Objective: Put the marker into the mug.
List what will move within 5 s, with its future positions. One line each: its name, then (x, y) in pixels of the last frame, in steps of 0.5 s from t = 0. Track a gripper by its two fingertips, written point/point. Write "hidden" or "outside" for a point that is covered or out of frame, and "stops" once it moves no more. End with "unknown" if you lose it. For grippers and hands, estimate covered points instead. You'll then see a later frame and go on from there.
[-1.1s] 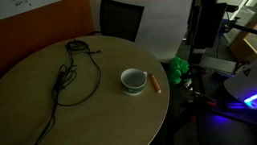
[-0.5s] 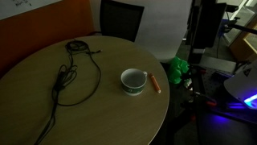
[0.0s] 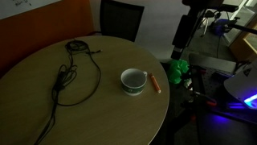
orange marker: (155, 83) (155, 83) (155, 83) (155, 83) (155, 83) (155, 83) (154, 84) (154, 85) (153, 85) (149, 78) (145, 61)
gripper: (183, 46)/(175, 58) (186, 50)/(171, 56) (182, 57)/(165, 63) (176, 63)/(160, 68) (168, 68)/(153, 71) (166, 76)/(153, 78) (156, 82)/(150, 83) (153, 83)/(150, 84) (153, 84)/(150, 85) (148, 74)/(144, 75) (145, 61)/(142, 61)

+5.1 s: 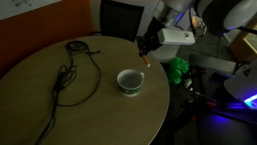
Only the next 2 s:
orange marker: (143, 57) (137, 60) (133, 70) (132, 75) (130, 78)
gripper: (143, 55)/(140, 55) (136, 60)/(133, 60) (133, 67)/(130, 67) (131, 69)/(128, 69) (132, 70)/(125, 71)

